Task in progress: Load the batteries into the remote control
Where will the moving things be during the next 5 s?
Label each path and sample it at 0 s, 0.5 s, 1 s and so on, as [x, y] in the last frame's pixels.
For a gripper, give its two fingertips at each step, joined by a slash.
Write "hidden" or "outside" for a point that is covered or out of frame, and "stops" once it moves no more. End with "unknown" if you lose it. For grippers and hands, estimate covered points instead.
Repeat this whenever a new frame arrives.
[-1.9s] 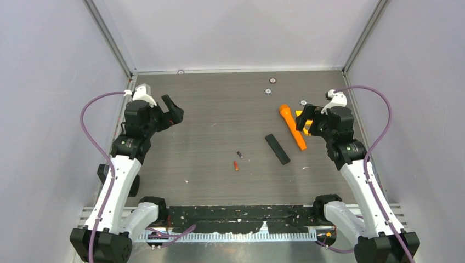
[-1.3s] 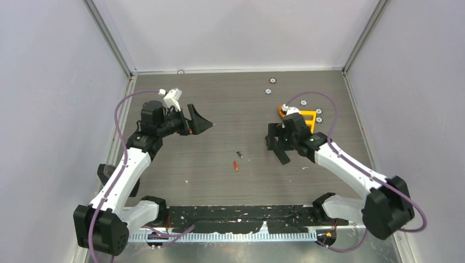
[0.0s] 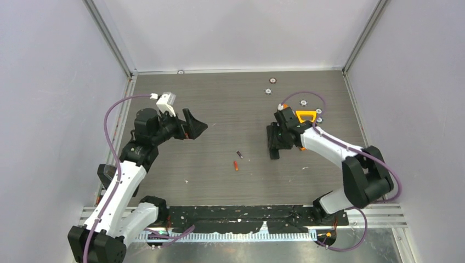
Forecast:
black remote control: [272, 142] [257, 119] [249, 106] [251, 105] [252, 106] [241, 110] [242, 134] [242, 139] [239, 138] [237, 118] [235, 106]
black battery cover: [271, 131] [260, 105] [255, 90] [258, 91] [261, 92] [252, 99] [259, 129] [259, 135] [256, 135] [255, 120] [252, 111]
robot's left gripper: [190, 124]/[207, 125] [212, 128]/[227, 136] [227, 119]/[244, 129] [242, 117]/[252, 122] [245, 118]/[246, 118] [231, 121]/[233, 121] [226, 140]/[226, 142] [226, 145]/[226, 146] [225, 138]/[226, 154] [219, 116]/[231, 129] [223, 100]/[232, 107]
robot's right gripper: [270, 147]/[278, 147] [248, 115]/[253, 119] [246, 108]/[249, 114] [247, 108]/[250, 114] [247, 107]/[251, 115] [257, 104]/[265, 113] [258, 126]/[264, 113] [256, 142]/[256, 130] [252, 135]/[252, 133] [248, 115]/[248, 114] [247, 106]/[247, 106]

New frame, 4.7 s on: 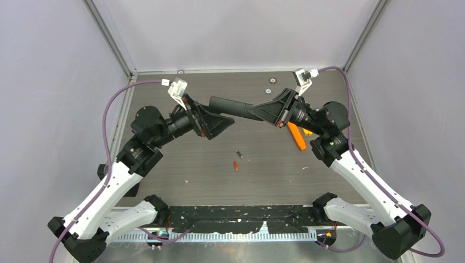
black remote control: [237, 109] [233, 104] [231, 102] [231, 104] [226, 106] [221, 102] [224, 106] [223, 110] [218, 116] [210, 121] [208, 124]
black battery cover: [255, 113] [251, 110] [247, 108] [246, 111] [241, 111] [235, 107] [238, 112] [234, 119] [234, 120] [239, 121] [256, 139]
robot's left gripper: [222, 110]/[234, 118] [223, 98]/[228, 101] [222, 97]/[223, 96] [221, 97]/[223, 97] [220, 103]/[221, 102] [213, 97]/[214, 96] [217, 100]/[219, 99] [219, 105]/[220, 105] [216, 110]/[218, 110] [209, 116]/[211, 116] [207, 120]/[209, 121]
robot's right gripper: [249, 109]/[249, 108] [244, 105]/[244, 105] [239, 103]/[239, 104] [238, 105]/[238, 107] [239, 110]/[238, 112] [238, 112]/[240, 118] [234, 108]/[238, 115] [235, 118]/[237, 122] [234, 121]/[234, 122] [242, 122]/[243, 122] [258, 138]/[264, 142]

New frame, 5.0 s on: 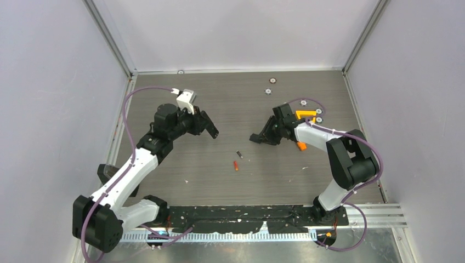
black remote control: [208, 124] [203, 127] [186, 124] [185, 126] [189, 128] [190, 128] [193, 129] [208, 131] [224, 127] stops
red-orange battery: [236, 166] [236, 166] [236, 166] [236, 166] [236, 166] [235, 166] [234, 166] hidden [235, 133] [234, 131] [233, 130]
robot's left gripper: [207, 119]/[209, 120] [201, 123]/[204, 124] [185, 120]/[188, 121] [185, 123]/[188, 125] [188, 124]/[191, 125] [190, 124]/[192, 125] [190, 125]/[193, 126] [207, 128]/[209, 130] [220, 120]/[221, 120] [222, 117]/[222, 117] [221, 113]/[221, 113]
robot's right gripper: [258, 138]/[263, 141] [243, 142]/[256, 144] [224, 157]/[231, 154] [233, 165]/[240, 162] [235, 168]/[240, 166] [233, 167]/[238, 164] [233, 164]/[235, 163] [249, 137]/[251, 136] [236, 126]/[237, 124] [231, 126]/[233, 124] [230, 127]/[231, 125]

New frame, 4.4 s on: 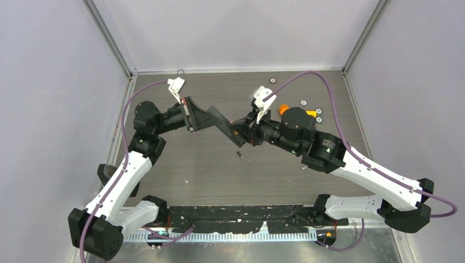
black remote control: [226, 126] [225, 125] [224, 123] [224, 122] [223, 122] [222, 121] [222, 118] [222, 120] [222, 118] stops
robot's left gripper: [222, 118]/[222, 118] [221, 113]/[221, 113] [221, 114]/[221, 114] [220, 114]/[220, 114] [220, 113]/[220, 113] [219, 114]/[219, 113] [218, 111]/[218, 111] [218, 114]/[218, 113] [216, 110]/[217, 109] stops
robot's right gripper: [232, 124]/[233, 123] [230, 128]/[232, 126] [230, 127]/[232, 125] [228, 129]/[230, 126] [229, 135]/[231, 131] [225, 136]/[231, 129] [225, 139]/[237, 126] [230, 134]/[249, 119] [237, 118]/[254, 120] [222, 120]/[237, 126] [224, 121]/[233, 127]

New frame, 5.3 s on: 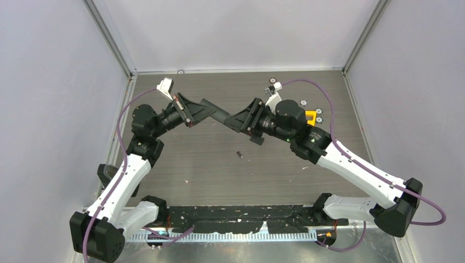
black remote control: [221, 116] [221, 116] [220, 116] [220, 116] [220, 116] [217, 117] [215, 130] [214, 135] [213, 132] stops
red-orange battery: hidden hidden [232, 126] [232, 125] [232, 125] [229, 126] [226, 140] [223, 145] [223, 142] stops
robot's left gripper: [215, 109]/[216, 108] [214, 107]/[214, 106] [214, 110]/[214, 108] [214, 108]/[214, 107] [214, 109]/[214, 108] [211, 108]/[211, 108] [210, 127]/[210, 129] [210, 129]/[210, 131] [209, 124]/[210, 124] stops
robot's right gripper: [226, 121]/[232, 125] [225, 120]/[230, 123] [223, 118]/[231, 124] [230, 120]/[232, 122] [228, 117]/[234, 124] [247, 116]/[257, 123] [255, 126]/[269, 128] [245, 141]/[259, 140] [233, 136]/[245, 125] [225, 133]/[233, 125] [225, 135]/[231, 129]

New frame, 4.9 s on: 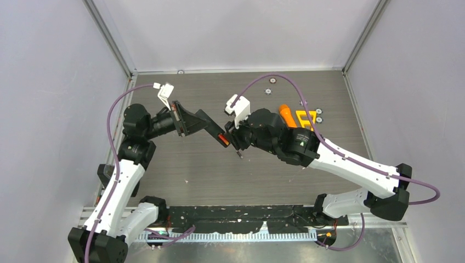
black remote control: [212, 129] [212, 127] [211, 127] [202, 131] [195, 135] [194, 137] [197, 136] [202, 136] [209, 137] [215, 139] [218, 142]
red-orange battery: [224, 139] [223, 139] [221, 138] [211, 141] [203, 145] [203, 147] [206, 146] [211, 146] [217, 148] [223, 151] [226, 152]
small black battery: [240, 155] [240, 155] [240, 155] [240, 155] hidden hidden hidden [225, 149] [227, 147] [229, 145] hidden
robot's left gripper: [209, 121]/[210, 121] [209, 119]/[210, 119] [208, 118]/[209, 119] [197, 122]/[199, 122] [190, 129]/[193, 129] [191, 131]/[193, 130] [190, 130]/[192, 130] [202, 128]/[203, 128] [208, 131]/[209, 132] [211, 131]/[212, 130] [217, 137]/[218, 136]
robot's right gripper: [225, 135]/[231, 129] [224, 135]/[229, 129] [226, 132]/[232, 126] [238, 127]/[249, 121] [238, 156]/[247, 151] [238, 158]/[243, 155] [240, 157]/[241, 156] [224, 159]/[224, 157] [229, 179]/[228, 178] [232, 148]/[232, 147] [239, 152]/[240, 151]

